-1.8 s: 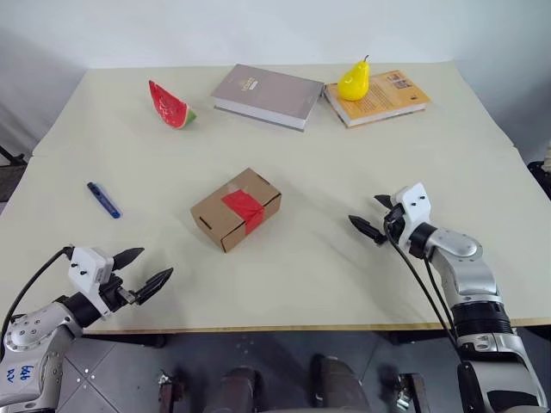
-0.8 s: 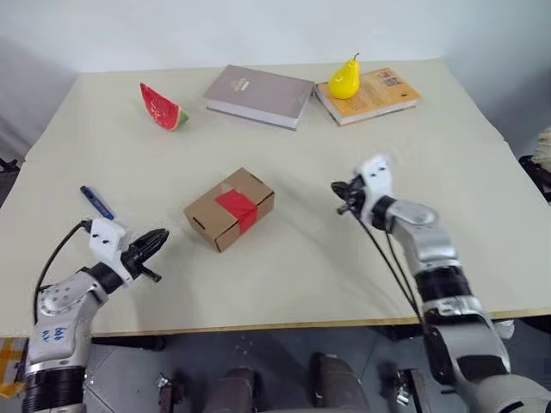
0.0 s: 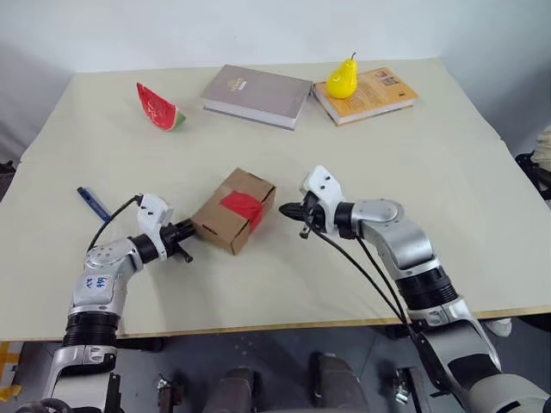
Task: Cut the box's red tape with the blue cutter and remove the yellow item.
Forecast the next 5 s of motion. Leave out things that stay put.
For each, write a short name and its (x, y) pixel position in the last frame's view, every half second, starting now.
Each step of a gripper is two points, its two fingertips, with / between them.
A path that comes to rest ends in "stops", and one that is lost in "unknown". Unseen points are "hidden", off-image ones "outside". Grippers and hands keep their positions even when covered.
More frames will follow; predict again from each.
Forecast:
cardboard box with red tape: (233, 210) (264, 220) (283, 221) (296, 224) (303, 231) (308, 237) stops
blue cutter: (94, 205) (98, 202) (106, 199) (110, 197) (110, 197) (108, 197) (104, 198) (103, 198) (106, 197) (111, 195) (101, 200)
left gripper: (196, 223)/(198, 226) (272, 256)/(273, 259) (231, 231)/(232, 234) (227, 213)/(229, 216) (260, 210)/(261, 213) (229, 193)/(234, 198) (120, 210)/(151, 221) (92, 214)/(133, 223) (91, 206)/(131, 211) (92, 196)/(127, 193) (89, 207)/(117, 202)
right gripper: (279, 210)/(280, 207) (281, 194)/(282, 192) (330, 211)/(330, 208) (350, 230)/(351, 228) (344, 248)/(345, 245) (374, 221)/(380, 213) (358, 193)/(376, 171) (363, 191)/(380, 162) (376, 193)/(389, 161) (384, 200)/(396, 165) (383, 203)/(395, 169)

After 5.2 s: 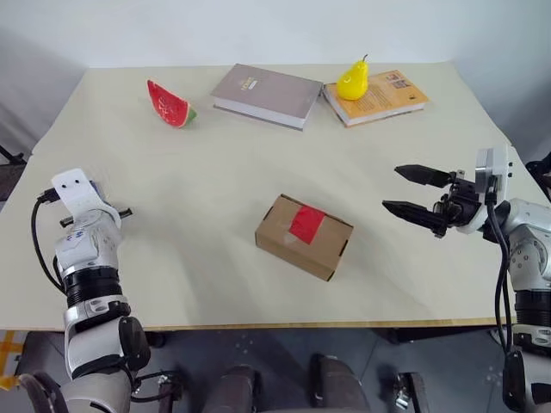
blue cutter: (101, 200) (89, 206) (92, 207) (101, 209) (115, 213) (170, 240) (201, 272) (204, 283) stops
left gripper: (88, 211)/(114, 205) (87, 215)/(99, 213) (92, 219)/(100, 218) (100, 223)/(107, 223) (111, 226)/(117, 229) (157, 251)/(159, 255) (185, 272)/(187, 279) (187, 281)/(189, 288) (188, 285)/(189, 293) stops
right gripper: (382, 203)/(394, 169) (381, 200)/(394, 167) (381, 196)/(396, 163) (380, 196)/(395, 163) (378, 196)/(394, 163) (343, 211)/(354, 172) (276, 231)/(279, 209) (244, 267)/(241, 245) (229, 291)/(221, 270) (231, 292)/(222, 272) (240, 293)/(230, 276)

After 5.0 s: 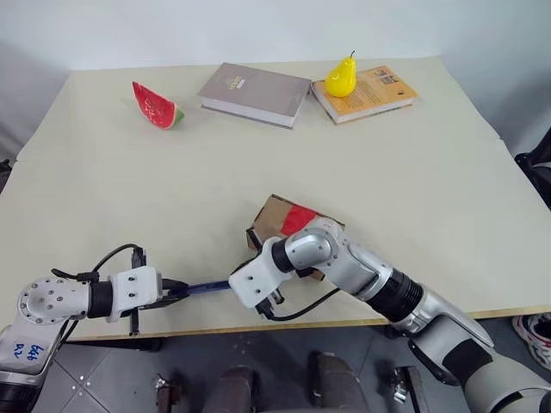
blue cutter: (203, 287) (203, 287) (203, 287) (203, 287) (202, 288) (212, 265) (229, 226) (246, 188) (254, 176) (254, 174) (257, 163)
left gripper: (189, 286)/(189, 294) (189, 286)/(189, 294) (189, 286)/(189, 294) (188, 286)/(189, 294) (186, 286)/(187, 294) (194, 264)/(196, 272) (210, 227)/(214, 234) (226, 189)/(231, 197) (235, 177)/(240, 186) (236, 175)/(241, 184) (201, 154)/(226, 184)
right gripper: (240, 293)/(230, 276) (234, 293)/(224, 277) (242, 293)/(231, 278) (234, 293)/(225, 281) (221, 291)/(215, 282) (225, 264)/(221, 258) (241, 223)/(238, 218) (258, 182)/(255, 178) (253, 179)/(252, 174) (256, 177)/(256, 172) (263, 165)/(263, 159)

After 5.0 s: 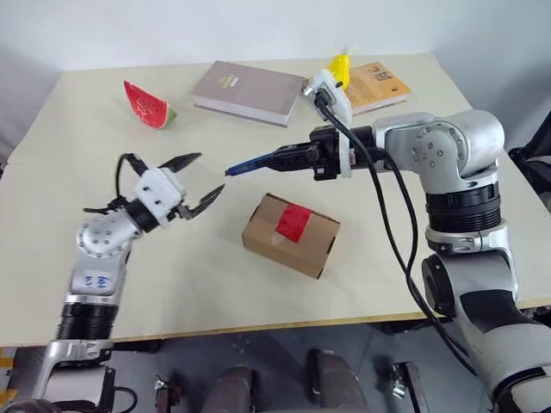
cardboard box with red tape: (293, 237) (298, 236) (300, 235) (300, 235) (301, 235) (304, 238) (307, 239) stops
blue cutter: (257, 163) (293, 144) (319, 162) (318, 179) (313, 189) (320, 192) (326, 188) (330, 186) (329, 189) (332, 195) (330, 194)
left gripper: (201, 154)/(226, 184) (201, 191)/(226, 224) (261, 207)/(267, 216) (282, 215)/(283, 219) (283, 217)/(284, 220) (284, 220)/(285, 224) stops
right gripper: (263, 165)/(263, 159) (300, 146)/(300, 140) (321, 167)/(322, 161) (316, 184)/(317, 178) (311, 194)/(312, 188) (319, 197)/(319, 191) (324, 193)/(325, 187) (328, 192)/(329, 186) (329, 194)/(330, 188) (330, 200)/(331, 194) (330, 199)/(331, 193)

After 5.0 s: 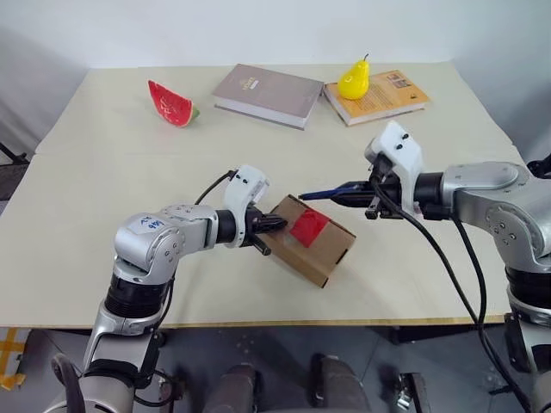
blue cutter: (330, 194) (329, 198) (333, 200) (337, 200) (340, 202) (346, 206) (353, 211) (338, 204) (379, 229) (427, 176) (411, 225)
left gripper: (287, 220)/(288, 224) (288, 221)/(288, 224) (288, 221)/(289, 225) (288, 221)/(289, 225) (288, 221)/(289, 225) (292, 222)/(293, 225) (291, 222)/(292, 225) (289, 222)/(290, 225) (291, 222)/(292, 225) (292, 224)/(293, 227) (275, 221)/(275, 225)
right gripper: (330, 199)/(331, 193) (329, 203)/(330, 197) (332, 205)/(333, 199) (337, 206)/(338, 200) (340, 207)/(341, 201) (347, 212)/(348, 206) (352, 216)/(353, 210) (333, 209)/(334, 204) (373, 235)/(374, 229) (428, 180)/(430, 175) (416, 234)/(432, 228)

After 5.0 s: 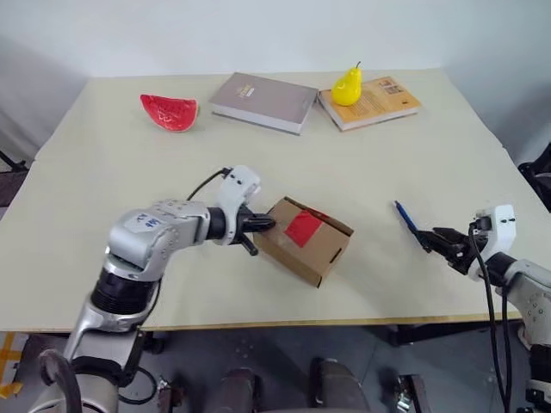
cardboard box with red tape: (303, 241) (303, 241) (304, 244) (274, 244) (271, 244) (271, 244) (271, 244) (277, 244) (278, 244) (277, 243) (272, 244)
left gripper: (275, 221)/(275, 225) (241, 221)/(242, 225) (263, 245)/(263, 249) (253, 223)/(254, 227) (249, 222)/(249, 226) (256, 212)/(257, 215) (261, 221)/(261, 225) (259, 221)/(259, 225) (260, 220)/(260, 223) stops
right gripper: (416, 234)/(432, 228) (381, 206)/(405, 188) (340, 223)/(345, 217) (308, 237)/(309, 234) (303, 232)/(306, 224) (298, 230)/(313, 202) (297, 244)/(314, 215) (325, 263)/(342, 236) (315, 246)/(329, 233) (294, 250)/(296, 247) (298, 254)/(300, 250)

